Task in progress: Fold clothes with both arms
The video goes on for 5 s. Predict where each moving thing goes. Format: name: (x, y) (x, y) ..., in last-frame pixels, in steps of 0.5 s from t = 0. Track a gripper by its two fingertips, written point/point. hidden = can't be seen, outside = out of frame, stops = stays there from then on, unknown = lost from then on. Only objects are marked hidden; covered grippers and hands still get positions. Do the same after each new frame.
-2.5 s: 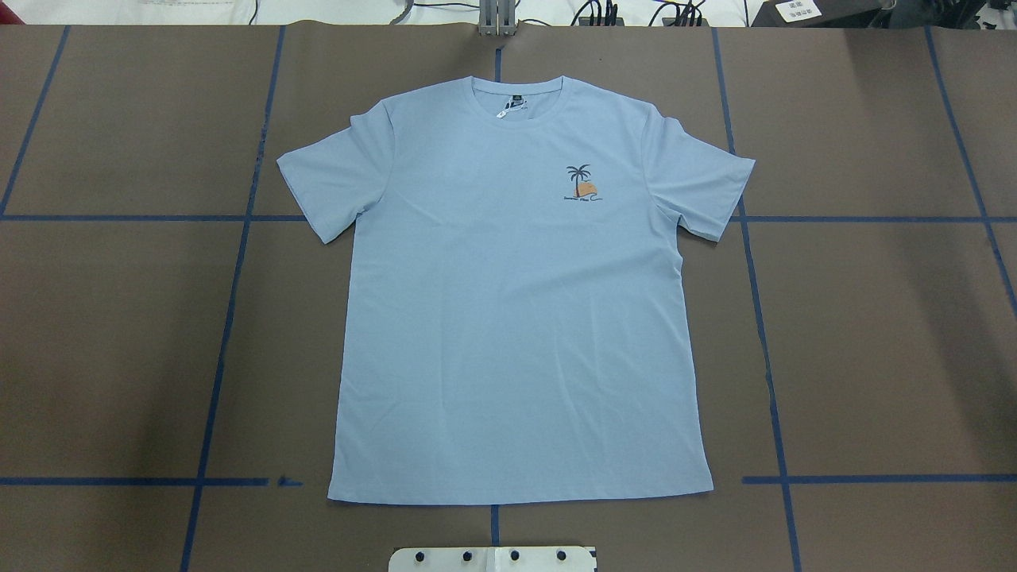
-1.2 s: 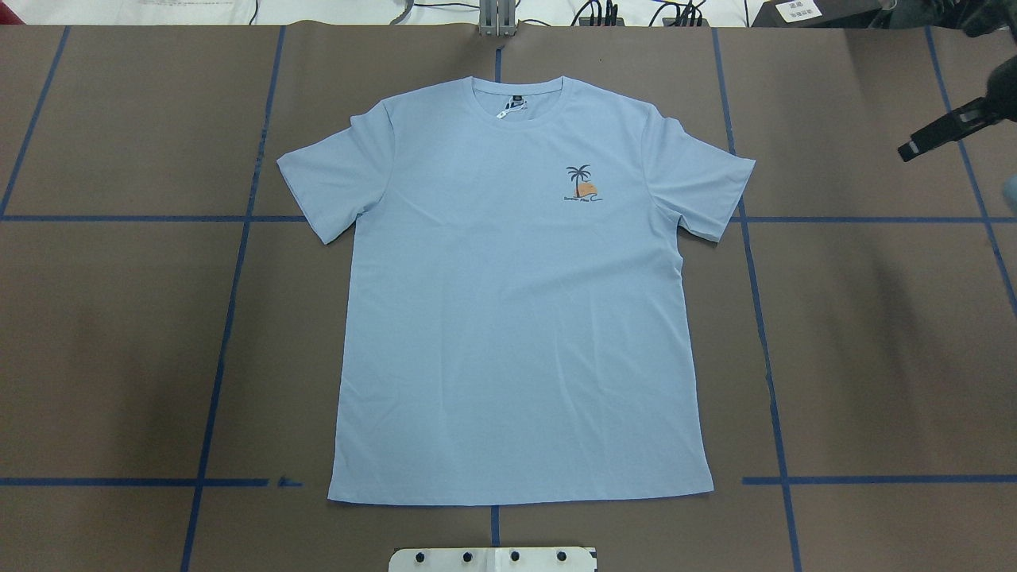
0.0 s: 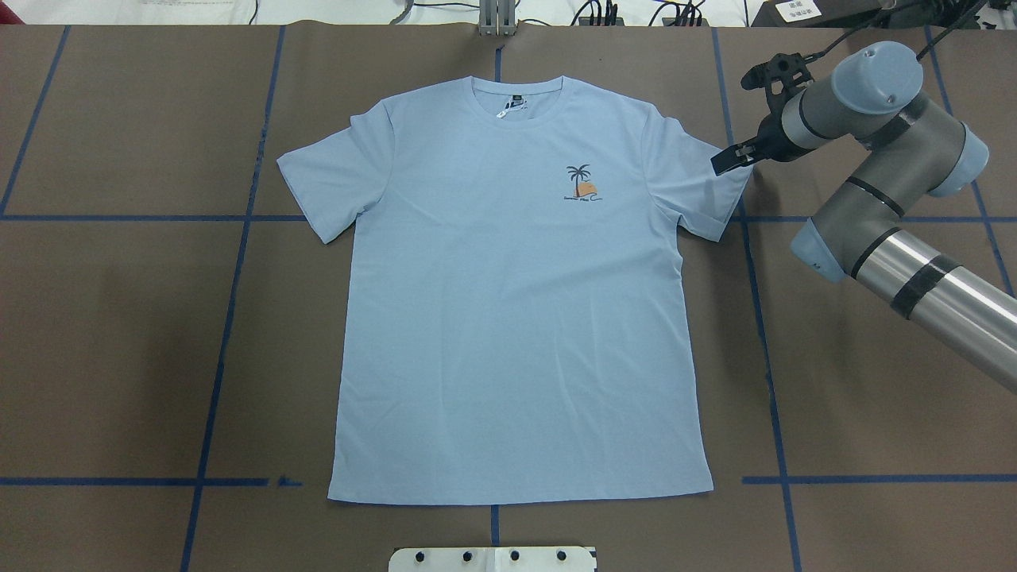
robot's left gripper: outside outside outside outside outside outside outside (60, 88)/(114, 101) (190, 129)/(244, 134) (235, 144)/(287, 145) (256, 147)/(304, 147)
robot's right gripper: (717, 170)/(762, 154) (725, 171)/(767, 159) (735, 171)/(751, 166) (729, 161)/(730, 161) (650, 159)/(651, 159) (561, 153)/(563, 152) (544, 148)/(585, 140) (584, 159)/(632, 150) (624, 110)/(674, 109) (662, 87)/(715, 87) (686, 99)/(741, 94)

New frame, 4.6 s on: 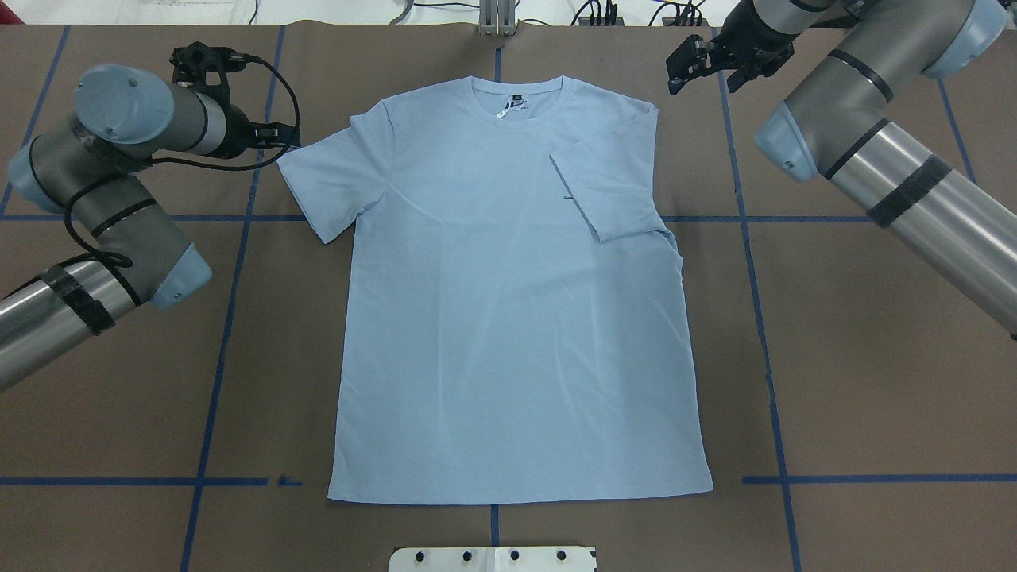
robot's left gripper: (242, 143)/(293, 144) (259, 151)/(305, 151) (271, 161)/(309, 162) (285, 161)/(301, 161) (301, 157)/(302, 157) (344, 132)/(346, 132) (449, 139)/(451, 138) (448, 142)/(476, 135) (397, 143)/(449, 131) (381, 154)/(429, 143) (385, 169)/(433, 159)
robot's right gripper: (671, 90)/(724, 88) (686, 100)/(741, 95) (685, 101)/(740, 96) (682, 104)/(738, 98) (680, 111)/(734, 105) (681, 115)/(735, 109) stops

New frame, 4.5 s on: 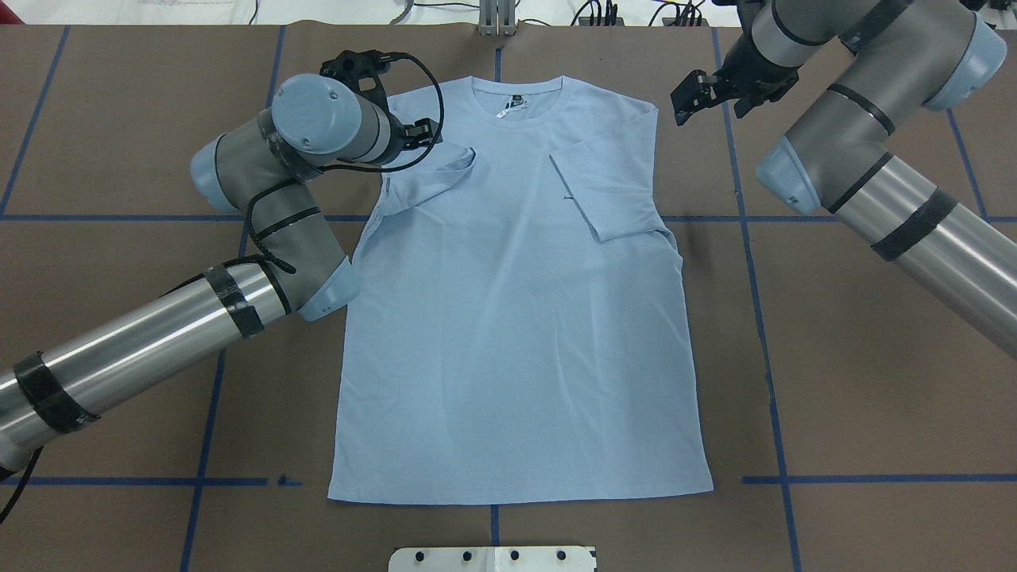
robot's left gripper: (381, 153)/(429, 143) (385, 168)/(432, 159) (393, 185)/(441, 176) (402, 194)/(450, 186) (425, 215)/(474, 208) (409, 231)/(460, 225) (348, 248)/(408, 246) (304, 261)/(367, 260) stops
robot's right gripper: (679, 120)/(733, 114) (680, 122)/(734, 115) (681, 121)/(735, 114) (684, 120)/(739, 113) (686, 120)/(740, 112) (686, 124)/(741, 117) (701, 207)/(757, 203) (681, 345)/(741, 344) (649, 453)/(711, 449) (674, 472)/(735, 470) (670, 479)/(728, 477)

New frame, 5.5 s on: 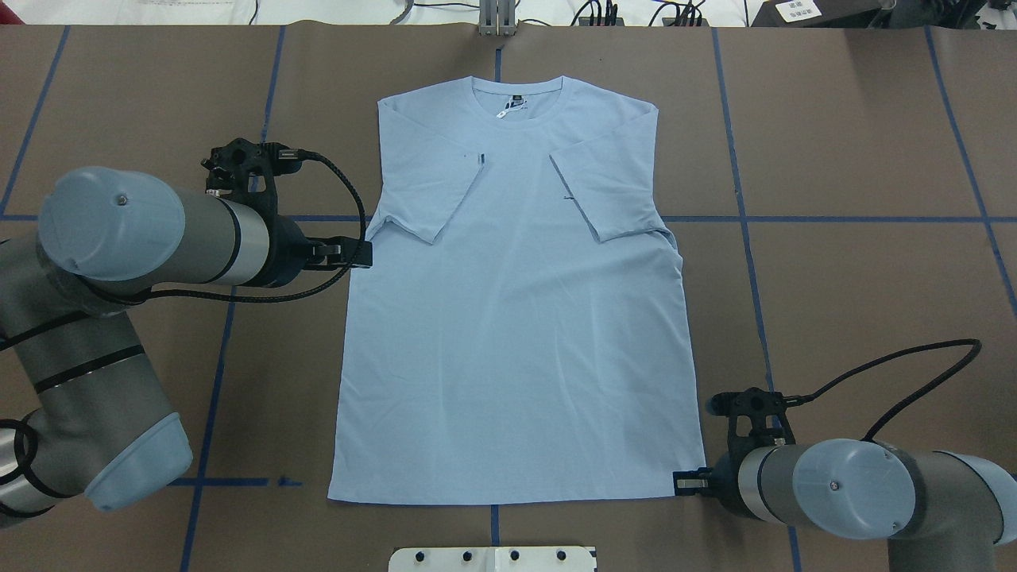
light blue T-shirt: (518, 299) (518, 299) (518, 299) (518, 299) (518, 299) (518, 299) (518, 299) (518, 299) (517, 305) (513, 338) (509, 371)
robot's left gripper: (303, 261)/(366, 258) (302, 262)/(365, 259) (301, 331)/(363, 319) (297, 477)/(361, 455) (301, 505)/(361, 484) (306, 499)/(360, 482) (318, 496)/(356, 484) (334, 492)/(356, 485) (357, 481)/(358, 481) (334, 482)/(336, 482) outside
robot's right gripper: (678, 480)/(711, 479) (691, 477)/(693, 477) (683, 469)/(685, 469) (670, 462)/(672, 462) (667, 458)/(669, 458) (668, 456)/(669, 456) (667, 455)/(669, 455) (667, 455)/(669, 455) (667, 455)/(669, 455) (663, 473)/(665, 473) (709, 556)/(711, 556)

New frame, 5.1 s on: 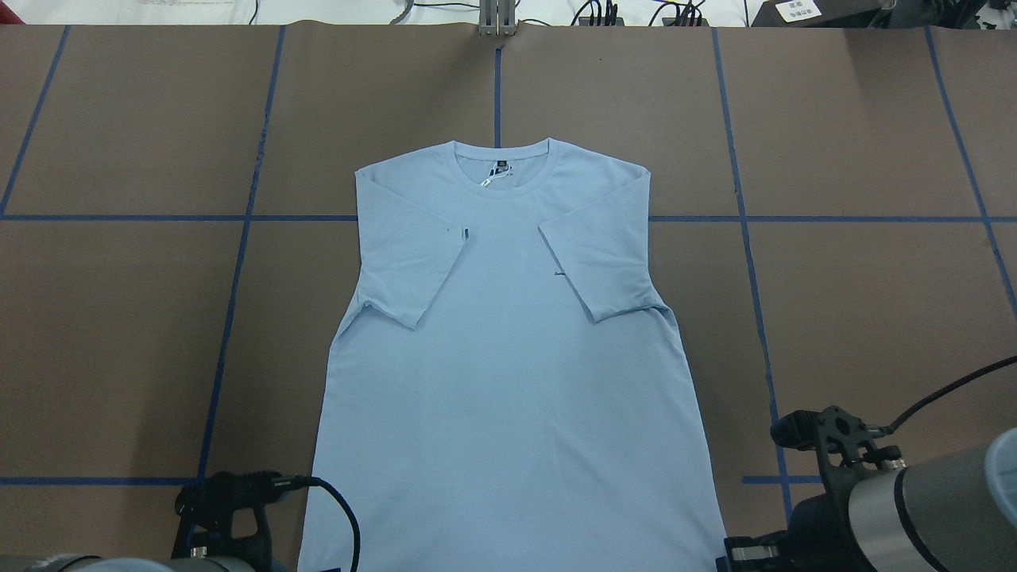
light blue T-shirt: (508, 375) (515, 387) (513, 363) (519, 327) (514, 308) (510, 295) (508, 287) stops
robot's left gripper: outside outside (307, 497)/(309, 497) (305, 404)/(307, 404) (323, 312)/(325, 312) (321, 249)/(323, 249) (334, 229)/(335, 229) (335, 210)/(336, 210) (339, 201)/(341, 201) (346, 198)/(349, 197) (334, 196)/(375, 186)
robot's right gripper: (718, 566)/(720, 566) outside (700, 454)/(702, 455) (695, 313)/(697, 314) (660, 247)/(662, 248) (667, 202)/(669, 203) (655, 176)/(657, 176) (656, 177)/(657, 178) (656, 174)/(657, 175) (650, 172)/(653, 173) (641, 170)/(671, 177)

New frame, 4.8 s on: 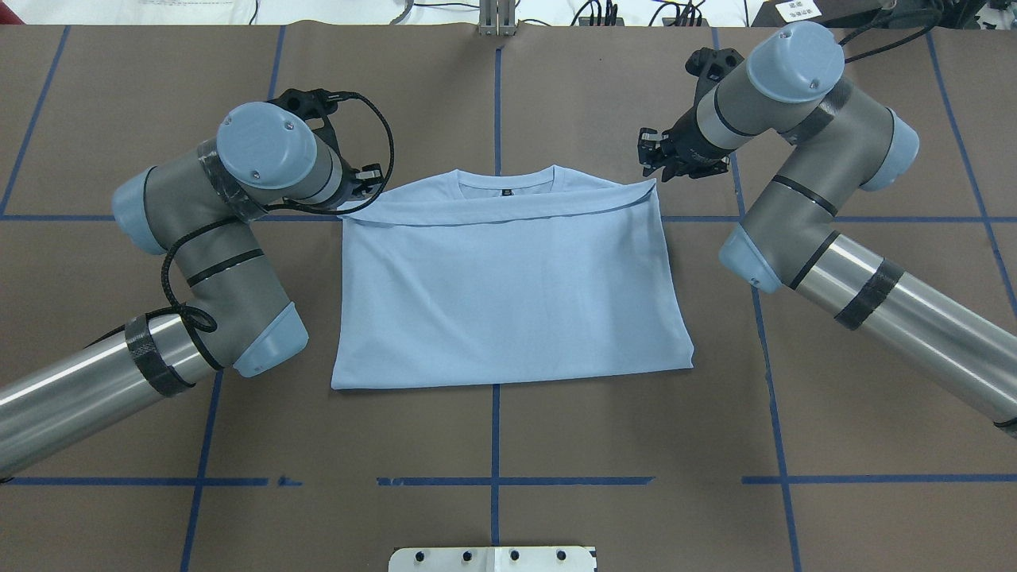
light blue T-shirt: (508, 281) (508, 281) (508, 281) (508, 281) (525, 297) (544, 317) (574, 357) (599, 398) stops
robot's left gripper: (341, 197)/(361, 193) (329, 196)/(384, 182) (338, 197)/(395, 181) (343, 204)/(400, 187) (345, 205)/(401, 189) (347, 206)/(404, 190) (348, 205)/(405, 189) (357, 215)/(415, 199) (379, 321)/(434, 294) (386, 418)/(436, 382) (385, 421)/(425, 392)
robot's right gripper: (648, 172)/(659, 175) (638, 174)/(687, 186) (655, 259)/(707, 269) (658, 332)/(710, 335) (661, 348)/(693, 348) (679, 362)/(680, 362) (729, 495)/(730, 495) outside (709, 459)/(757, 451) (711, 346)/(763, 346) (709, 332)/(760, 333)

